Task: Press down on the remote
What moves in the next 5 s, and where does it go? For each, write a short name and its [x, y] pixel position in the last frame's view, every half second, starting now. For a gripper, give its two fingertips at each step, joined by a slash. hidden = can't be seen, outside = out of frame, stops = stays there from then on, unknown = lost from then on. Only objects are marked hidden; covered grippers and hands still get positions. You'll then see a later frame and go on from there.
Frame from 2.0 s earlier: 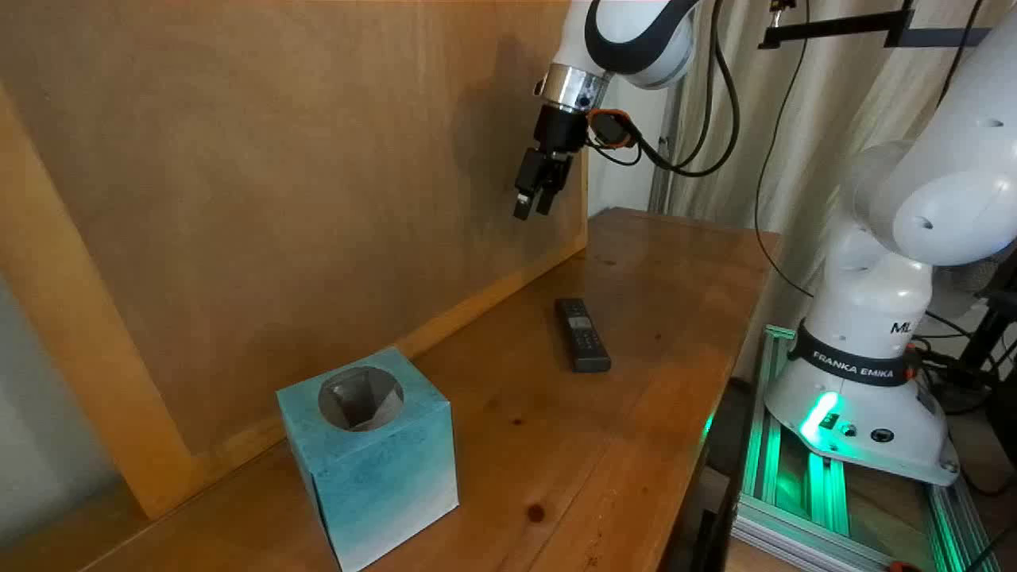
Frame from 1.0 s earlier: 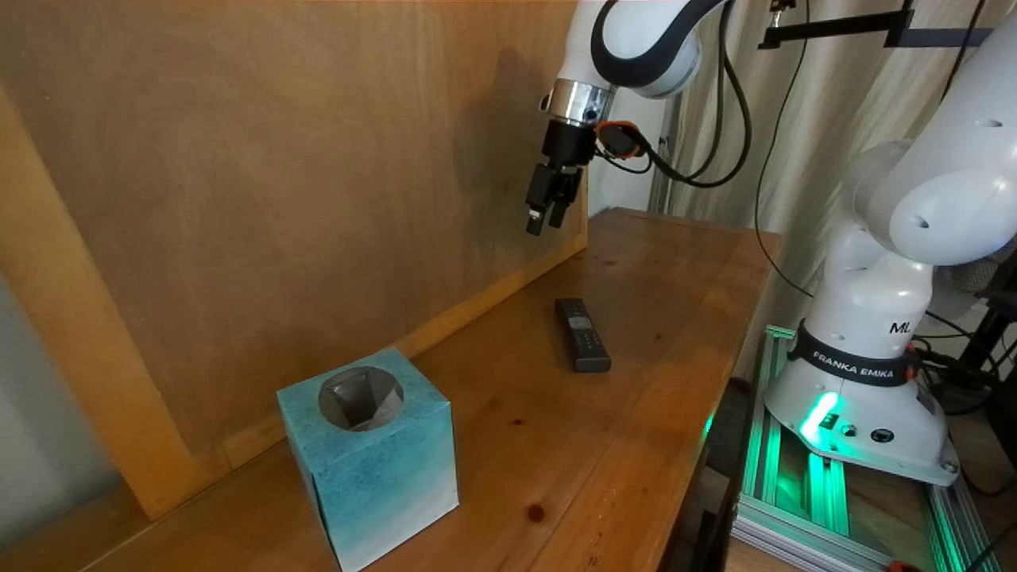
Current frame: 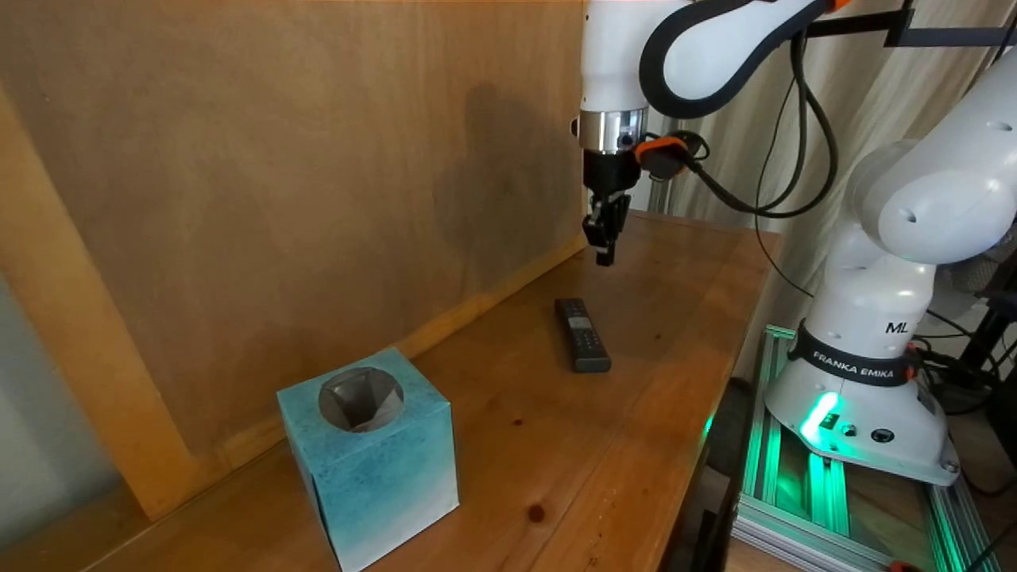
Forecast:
gripper: [606, 260]/[602, 263] [611, 268]/[611, 269] [604, 272]/[604, 273] [586, 286]/[586, 287] [576, 292]/[576, 292] [580, 296]/[580, 297] [580, 305]/[580, 305] [582, 310]/[582, 310] [584, 311]/[584, 312] stops

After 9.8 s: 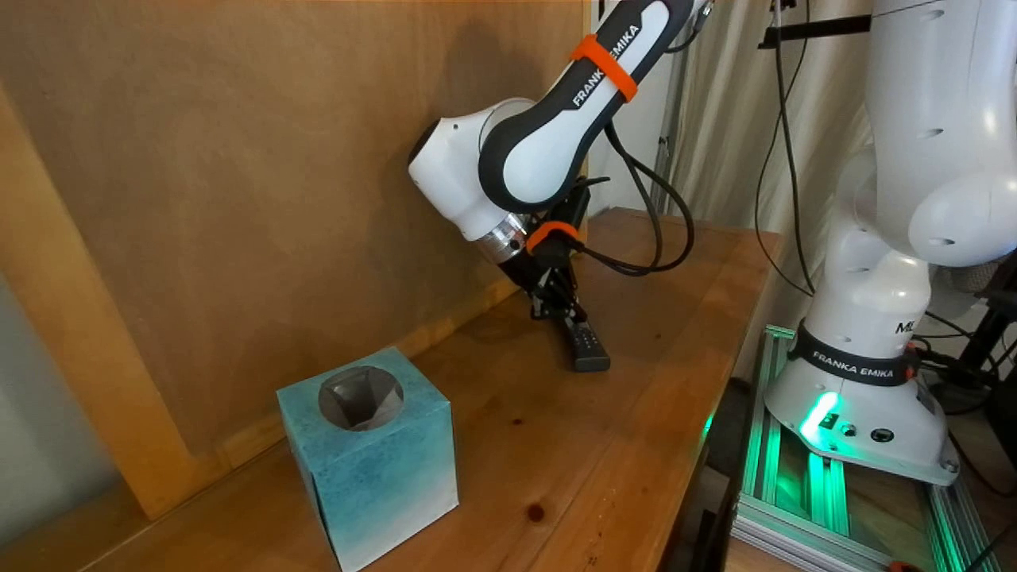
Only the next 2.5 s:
gripper: [580, 318]/[580, 319] [580, 318]/[580, 319] [582, 312]/[582, 312] [594, 293]/[593, 293] [585, 280]/[577, 295] [571, 266]/[564, 285]

